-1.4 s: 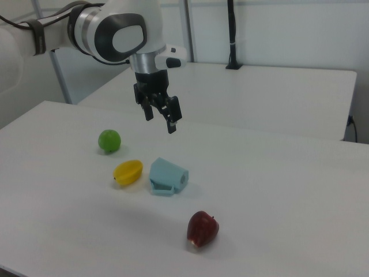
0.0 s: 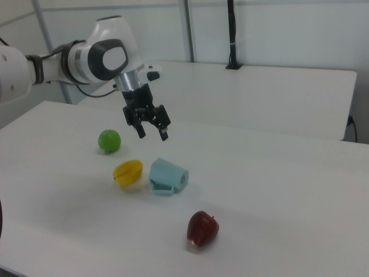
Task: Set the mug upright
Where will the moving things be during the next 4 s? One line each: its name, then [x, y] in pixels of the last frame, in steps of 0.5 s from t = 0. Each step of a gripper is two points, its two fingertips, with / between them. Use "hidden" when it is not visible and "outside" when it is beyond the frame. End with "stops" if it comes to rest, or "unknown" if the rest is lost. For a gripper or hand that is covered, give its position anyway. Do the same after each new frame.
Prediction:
light blue mug: [168, 176] [168, 176] [171, 177] [173, 179] [172, 176] [168, 167] [164, 161] [163, 162] [161, 163]
black robot gripper: [142, 137]/[165, 139] [151, 156]/[170, 150] [158, 163]/[174, 157] [164, 169]/[177, 164] [169, 170]/[178, 167] [169, 164]/[176, 163] [169, 158]/[175, 160] [164, 155]/[177, 160] [160, 153]/[179, 160]

